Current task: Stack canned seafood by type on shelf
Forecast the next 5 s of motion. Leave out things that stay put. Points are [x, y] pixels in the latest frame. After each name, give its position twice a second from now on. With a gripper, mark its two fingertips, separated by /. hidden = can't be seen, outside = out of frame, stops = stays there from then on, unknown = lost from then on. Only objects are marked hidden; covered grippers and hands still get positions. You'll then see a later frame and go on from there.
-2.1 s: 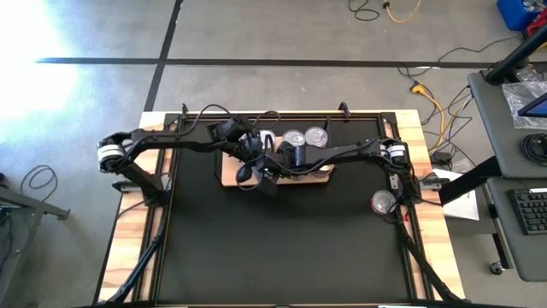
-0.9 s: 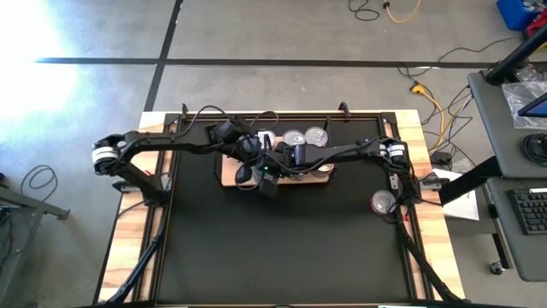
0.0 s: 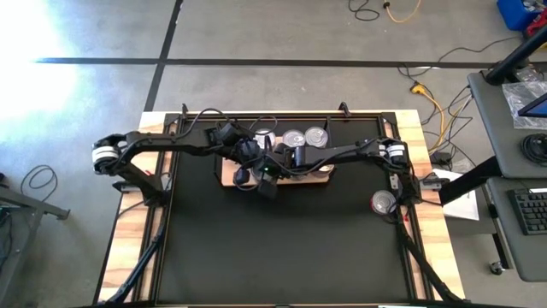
left gripper: [263, 169]/[267, 163] [262, 169]/[265, 164] [262, 169]/[265, 164] [261, 169]/[265, 164] [261, 169]/[264, 164] [260, 169]/[264, 163] [260, 167]/[262, 162] [264, 161]/[266, 156] [262, 157]/[264, 153] [243, 173]/[245, 170] [233, 218]/[236, 214]
right gripper: [261, 175]/[264, 162] [261, 175]/[264, 162] [262, 175]/[265, 161] [266, 174]/[269, 161] [271, 173]/[272, 161] [273, 170]/[274, 159] [276, 165]/[278, 155] [279, 162]/[283, 153] [279, 160]/[282, 152] [280, 158]/[284, 150] [305, 194]/[301, 184]

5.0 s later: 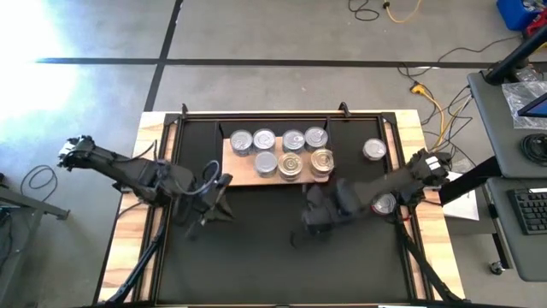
red-labelled pull-tab can: [382, 203] hidden hidden hidden [337, 231] stops
left gripper: [232, 221]/[235, 217] [250, 230]/[252, 221] [259, 236]/[262, 221] [258, 235]/[261, 217] [257, 234]/[261, 214] [271, 264]/[266, 241] [274, 281]/[264, 261] [274, 295]/[260, 279] [279, 294]/[264, 279] [287, 283]/[273, 267] [287, 265]/[270, 250]
right gripper: [307, 197]/[303, 187] [334, 205]/[335, 193] [349, 217]/[356, 204] [345, 232]/[358, 219] [342, 247]/[360, 234] [343, 246]/[351, 223] [339, 245]/[350, 223] [334, 245]/[352, 226] [334, 245]/[353, 226] [338, 246]/[352, 222] [337, 245]/[350, 222]

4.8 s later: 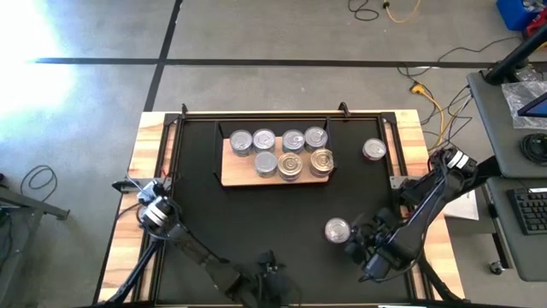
red-labelled pull-tab can: [337, 231] [337, 231] [332, 232] [325, 235] [323, 236] [325, 235] [328, 237] [329, 239] [329, 239] stops
left gripper: [285, 266]/[270, 251] [288, 264]/[270, 248] [302, 242]/[283, 228] [305, 240]/[285, 226] [315, 244]/[300, 223] [324, 248]/[319, 219] [325, 253]/[326, 224] [325, 253]/[326, 228] [326, 251]/[326, 227] [326, 253]/[328, 229] [326, 256]/[330, 231]
right gripper: [338, 246]/[350, 222] [336, 245]/[349, 222] [332, 245]/[339, 220] [326, 248]/[329, 223] [326, 248]/[327, 224] [326, 248]/[332, 224] [329, 250]/[334, 226] [329, 252]/[335, 227] [329, 252]/[335, 228] [331, 254]/[332, 230] [333, 255]/[328, 231]

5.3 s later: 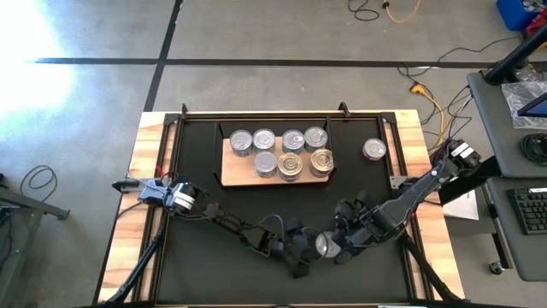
red-labelled pull-tab can: [328, 245] [328, 245] [328, 245] [315, 238] [299, 230] [282, 222] [247, 202] [235, 187] [238, 179] [238, 175] [237, 175]
left gripper: [326, 258]/[331, 233] [326, 258]/[331, 233] [327, 258]/[331, 233] [317, 250]/[314, 228] [305, 240]/[292, 222] [292, 231]/[271, 216] [259, 208]/[236, 199] [247, 192]/[223, 186] [250, 184]/[226, 178] [249, 180]/[227, 173] [248, 180]/[227, 171]
right gripper: [334, 256]/[327, 232] [334, 256]/[329, 232] [334, 259]/[332, 230] [332, 258]/[331, 228] [330, 256]/[328, 225] [328, 254]/[326, 223] [328, 254]/[325, 223] [327, 255]/[324, 224] [325, 256]/[323, 225] [324, 256]/[322, 225] [321, 254]/[320, 225]

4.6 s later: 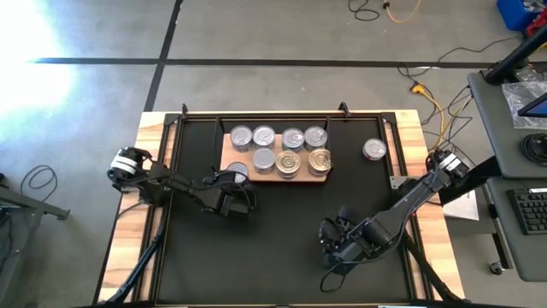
red-labelled pull-tab can: [238, 175] [237, 175] [236, 173] [235, 173] [234, 172] [233, 170] [235, 169] [236, 168] [239, 165] [242, 159] [242, 157]
left gripper: [249, 180]/[227, 172] [248, 180]/[227, 170] [247, 179]/[225, 169] [246, 179]/[225, 169] [245, 178]/[224, 168] [244, 176]/[223, 166] [247, 175]/[225, 165] [247, 174]/[226, 164] [249, 172]/[229, 159] [251, 167]/[233, 152] [252, 165]/[233, 150]
right gripper: [324, 256]/[321, 225] [320, 254]/[320, 225] [305, 215]/[308, 186] [288, 187]/[292, 162] [270, 177]/[272, 160] [264, 174]/[267, 163] [263, 174]/[267, 164] [264, 174]/[267, 164] [266, 172]/[269, 162] [269, 171]/[271, 162] [270, 171]/[273, 161]

